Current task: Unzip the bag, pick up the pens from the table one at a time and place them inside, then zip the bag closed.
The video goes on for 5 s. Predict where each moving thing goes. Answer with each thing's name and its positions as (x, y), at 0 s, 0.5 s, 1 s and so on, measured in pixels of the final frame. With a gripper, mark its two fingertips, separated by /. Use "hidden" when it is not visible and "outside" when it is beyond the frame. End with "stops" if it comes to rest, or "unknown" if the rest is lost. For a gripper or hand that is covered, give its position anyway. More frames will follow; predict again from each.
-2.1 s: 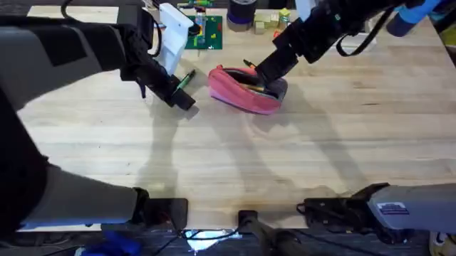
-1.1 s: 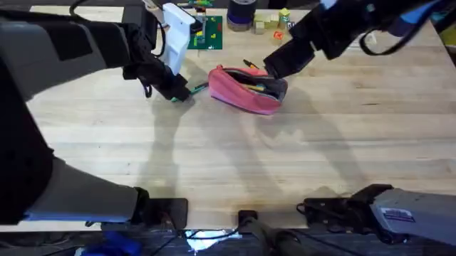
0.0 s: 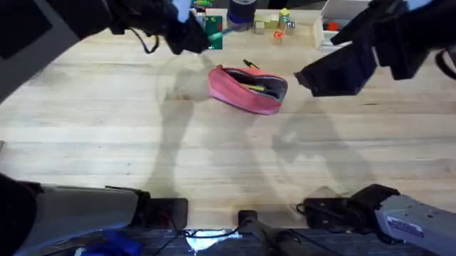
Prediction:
green pen: (222, 33) (266, 48) (279, 72) (273, 87) (263, 92) (258, 92) (254, 92) stops
robot's left gripper: (210, 38)/(210, 38) (253, 47)/(253, 47) (273, 73)/(273, 73) (264, 85)/(264, 85) (244, 88)/(244, 89) (240, 76)/(240, 100) (240, 73)/(239, 102) (231, 47)/(237, 82) (205, 50)/(221, 85) (175, 44)/(203, 78) (172, 56)/(200, 89)
robot's right gripper: (297, 71)/(332, 38) (324, 72)/(363, 29) (326, 78)/(366, 34) (326, 78)/(366, 34) (327, 78)/(366, 34) (327, 78)/(366, 34) (327, 78)/(366, 34) (326, 74)/(366, 30) (318, 41)/outside (256, 2)/outside outside

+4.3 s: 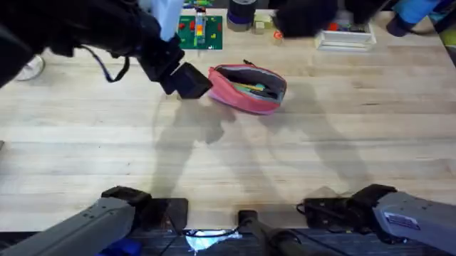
robot's left gripper: (182, 42)/(207, 77) (172, 54)/(200, 87) stops
robot's right gripper: (275, 13)/outside (257, 3)/outside outside outside outside (252, 22)/(282, 9) (260, 39)/(290, 32) (257, 44)/(285, 39) (250, 51)/(277, 48) (242, 66)/(268, 62) (244, 64)/(269, 61)

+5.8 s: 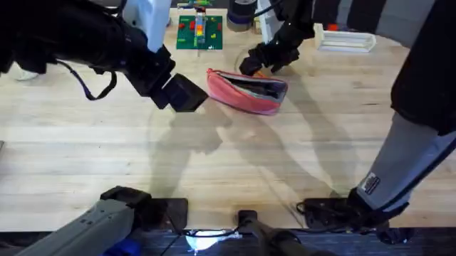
orange pen: (259, 73) (261, 74) hidden hidden hidden (284, 70) (280, 80) (269, 85) (263, 87) (258, 93) (255, 95)
robot's right gripper: (249, 78)/(271, 71) (252, 79)/(271, 69) (264, 71)/(264, 71) (264, 71)/(264, 71) (271, 79)/(271, 79) (283, 67)/(283, 67) (274, 68)/(274, 68) (269, 84)/(269, 83) (262, 87)/(262, 87) (250, 91)/(250, 91) (248, 98)/(249, 85)

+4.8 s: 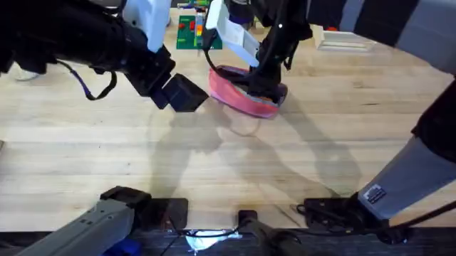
robot's left gripper: (172, 56)/(200, 89) (172, 56)/(200, 89) (172, 56)/(200, 89) (172, 56)/(200, 89) (160, 43)/(185, 79) (168, 61)/(177, 94) (177, 71)/(178, 100) stops
robot's right gripper: (249, 92)/(249, 90) (247, 104)/(250, 77) (250, 88)/(258, 55) (244, 78)/(262, 50) (245, 61)/(266, 32) (238, 49)/(260, 16) (225, 65)/(243, 35) (205, 75)/(222, 47) (197, 69)/(214, 42) (202, 72)/(217, 46) (203, 75)/(217, 51)

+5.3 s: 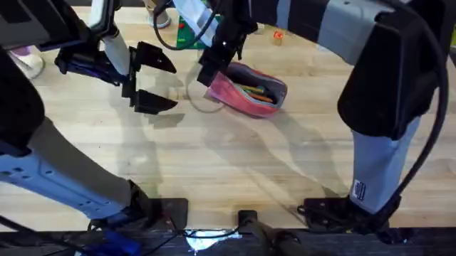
pink zippered pencil bag: (247, 90) (247, 89) (247, 89) (249, 90) (241, 90) (237, 89) (235, 89) (235, 89) (235, 88) (235, 87) (241, 86)
robot's left gripper: (176, 72)/(177, 100) (176, 72)/(177, 100) (176, 72)/(177, 100) (176, 72)/(177, 100) (177, 69)/(178, 98) (180, 70)/(183, 95) (193, 60)/(197, 84) (203, 65)/(204, 80) (202, 72)/(202, 73) (204, 70)/(204, 70) (210, 69)/(210, 69)
robot's right gripper: (206, 79)/(217, 59) (208, 72)/(213, 63) (210, 68)/(210, 68) (210, 69)/(210, 69) (199, 69)/(199, 69) (192, 68)/(192, 68) (192, 68)/(192, 68) (192, 68)/(192, 67) (191, 69)/(191, 69) (196, 66)/(196, 66) (205, 65)/(205, 65)

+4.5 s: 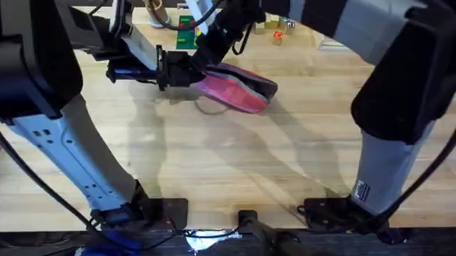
pink zippered pencil bag: (235, 87) (241, 86) (246, 85) (247, 82) (232, 85) stops
robot's left gripper: (204, 70)/(204, 70) (210, 69)/(210, 69) (213, 69)/(213, 69) (215, 67)/(215, 67) (202, 74)/(202, 74) (202, 74)/(202, 74) (201, 62)/(204, 85) (189, 62)/(194, 85) (172, 64)/(179, 86) stops
robot's right gripper: (196, 66)/(196, 66) (205, 65)/(205, 65) (211, 64)/(211, 64) (226, 52)/(226, 52) (269, 40)/(269, 40) (254, 53)/(264, 39) (227, 72)/(239, 41) (223, 78)/(234, 44) (200, 70)/(211, 34) (187, 92)/(197, 61) (173, 75)/(184, 44)

